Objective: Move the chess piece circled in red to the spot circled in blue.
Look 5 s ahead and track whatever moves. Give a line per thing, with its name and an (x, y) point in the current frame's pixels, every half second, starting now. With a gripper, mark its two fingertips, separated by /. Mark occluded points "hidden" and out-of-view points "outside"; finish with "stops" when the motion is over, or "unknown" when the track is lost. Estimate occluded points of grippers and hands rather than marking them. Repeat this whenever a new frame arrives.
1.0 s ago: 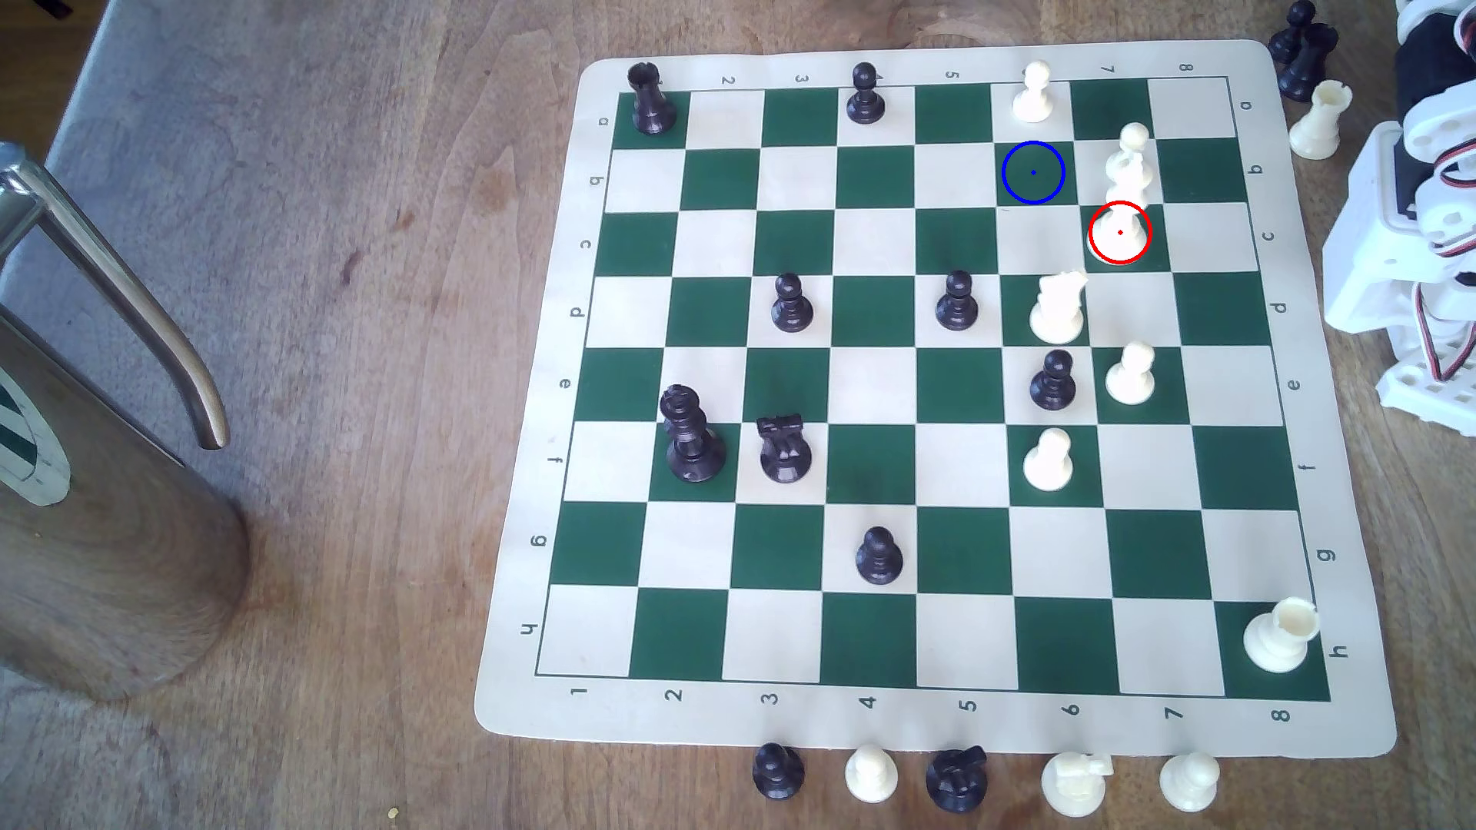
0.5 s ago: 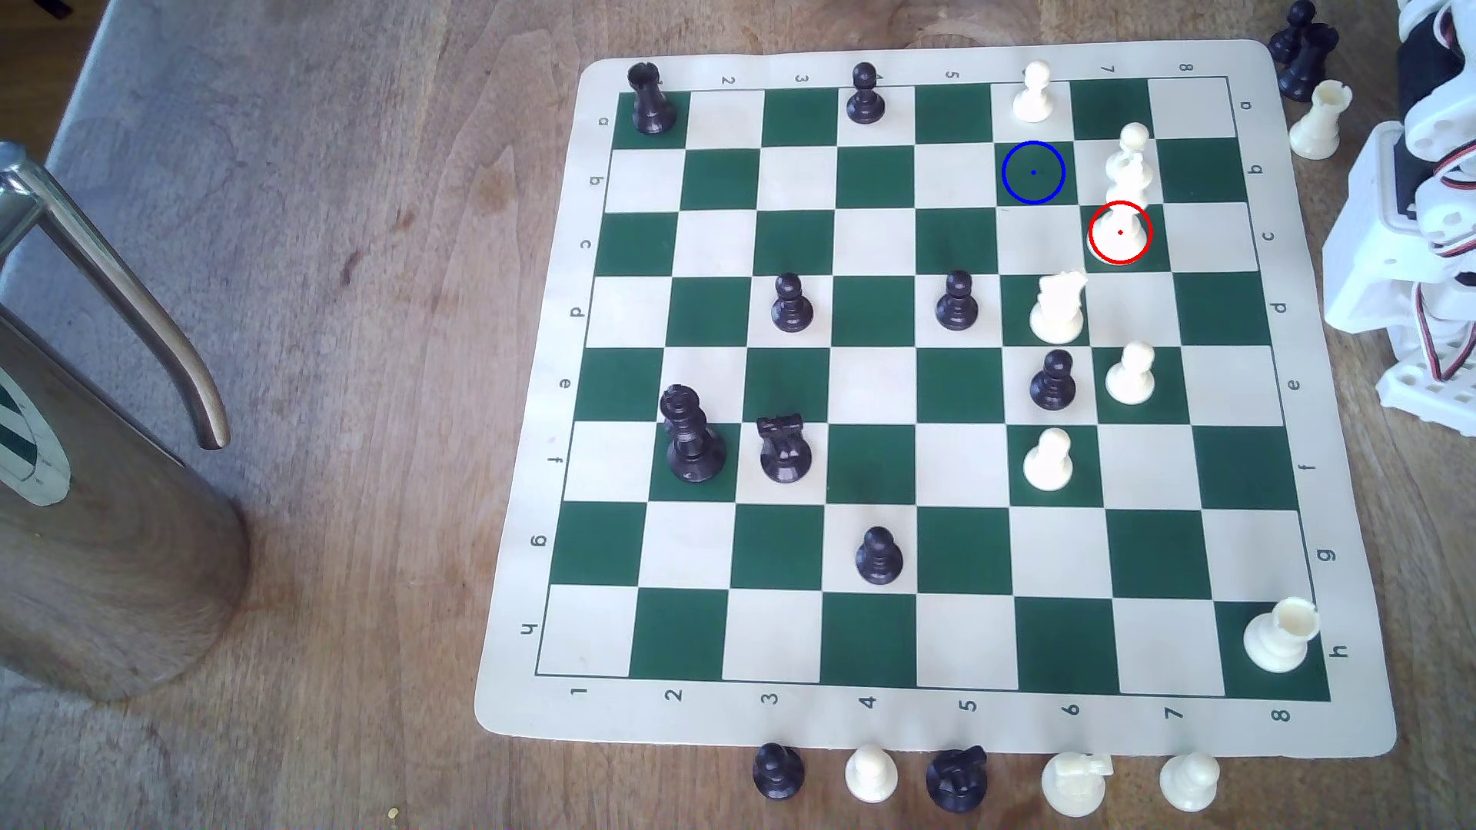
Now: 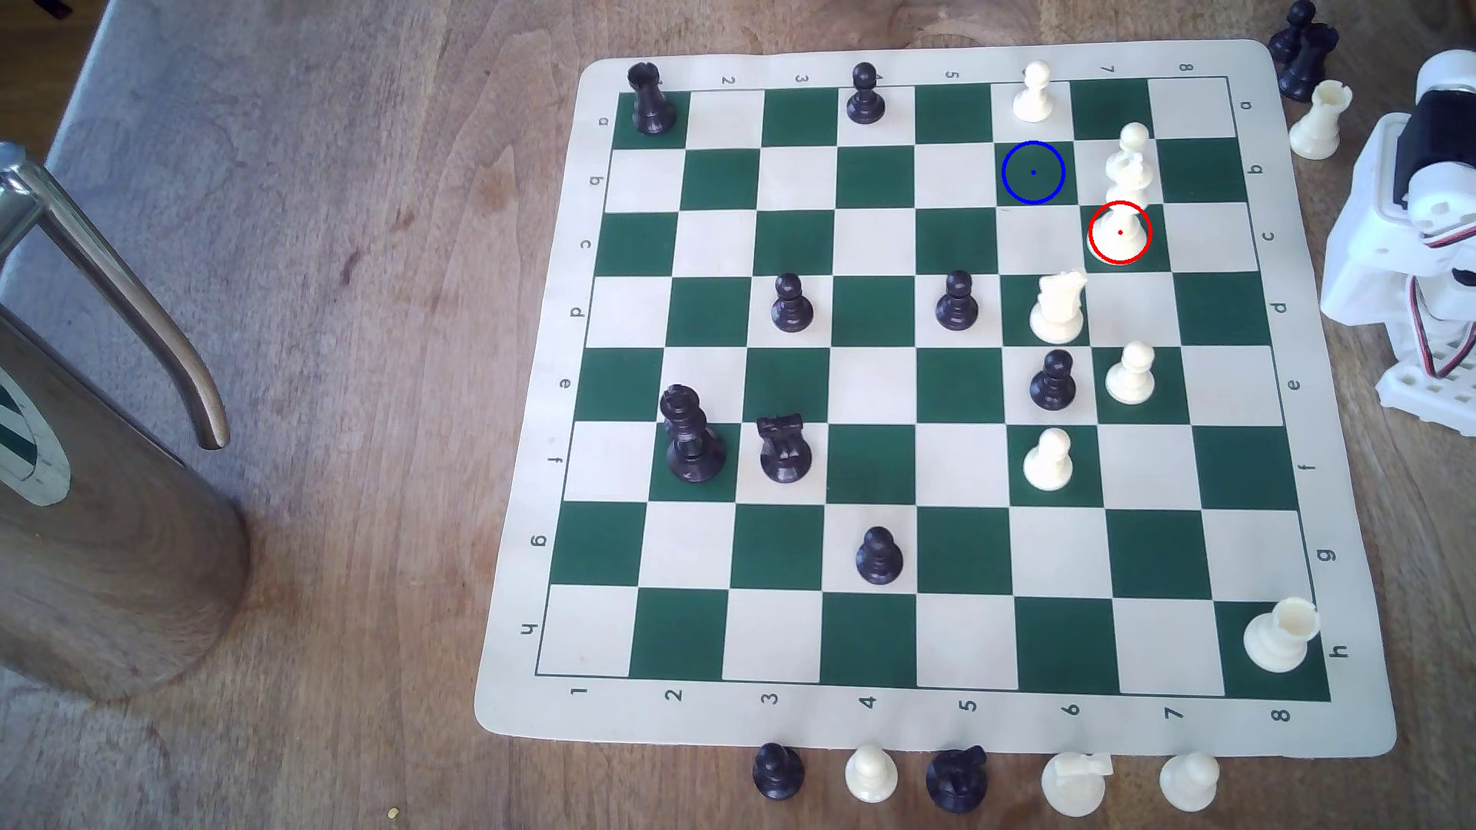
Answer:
white chess king: (1123, 214) (1123, 214) (1123, 214) (1123, 214) (1123, 214) (1123, 214) (1123, 214) (1123, 214) (1123, 214) (1120, 214) (1155, 214)
gripper: outside outside outside (1174, 97)/(1214, 65) (1169, 138)/(1212, 104) (1150, 175)/(1198, 140) (1128, 193)/(1170, 162) (1117, 213)/(1154, 185) (1110, 214)/(1136, 194) (1103, 210)/(1114, 201) (1142, 199)/(1153, 189)

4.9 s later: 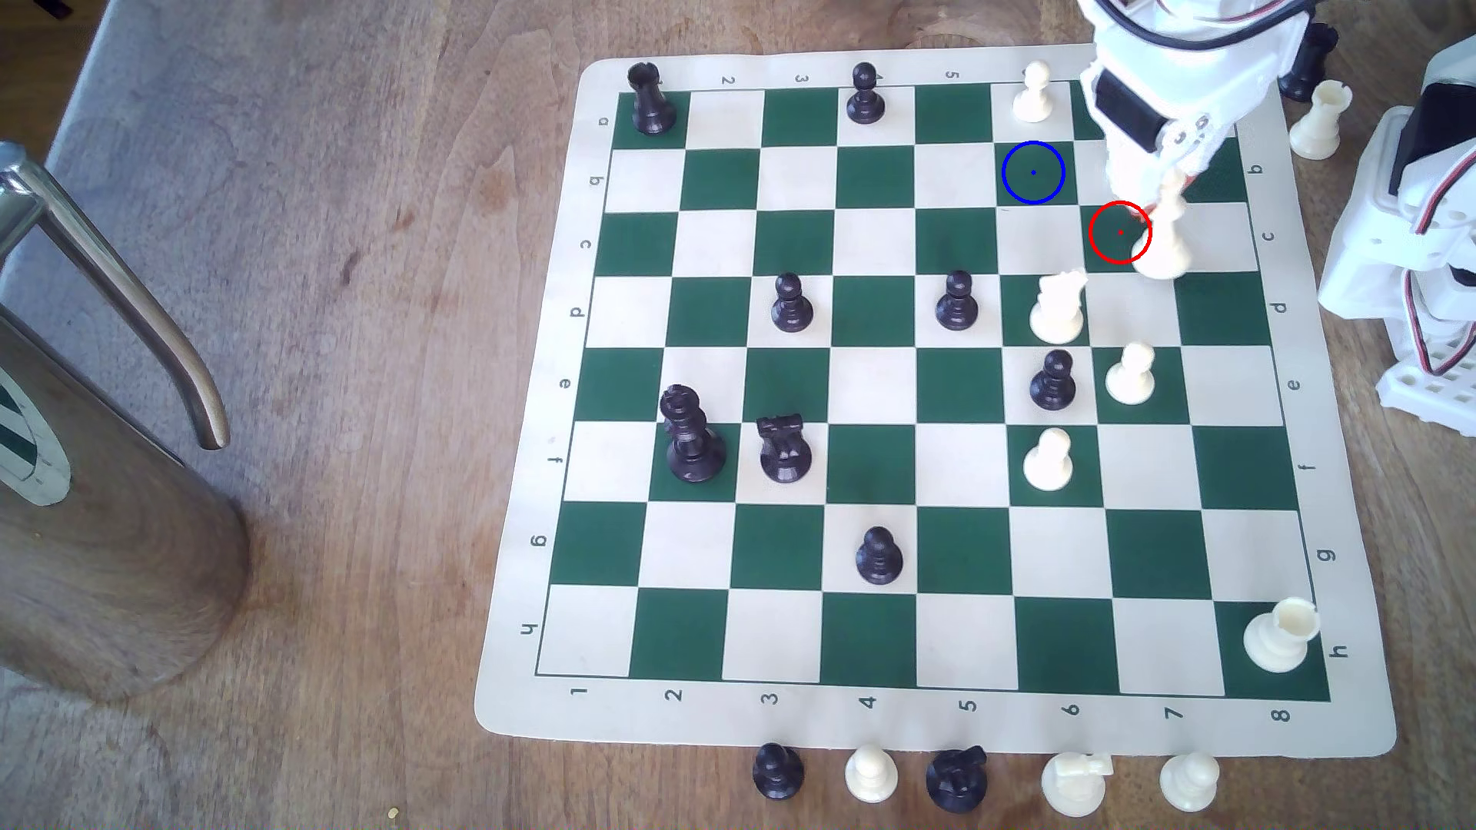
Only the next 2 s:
white chess king: (1162, 233) (1125, 136) (1042, 90) (1024, 124) (1036, 141)
gripper: (1141, 213)/(1152, 204) (1107, 99)/(1119, 91) (1030, 69)/(1042, 62) (1010, 102)/(1021, 95) (1019, 117)/(1030, 109)

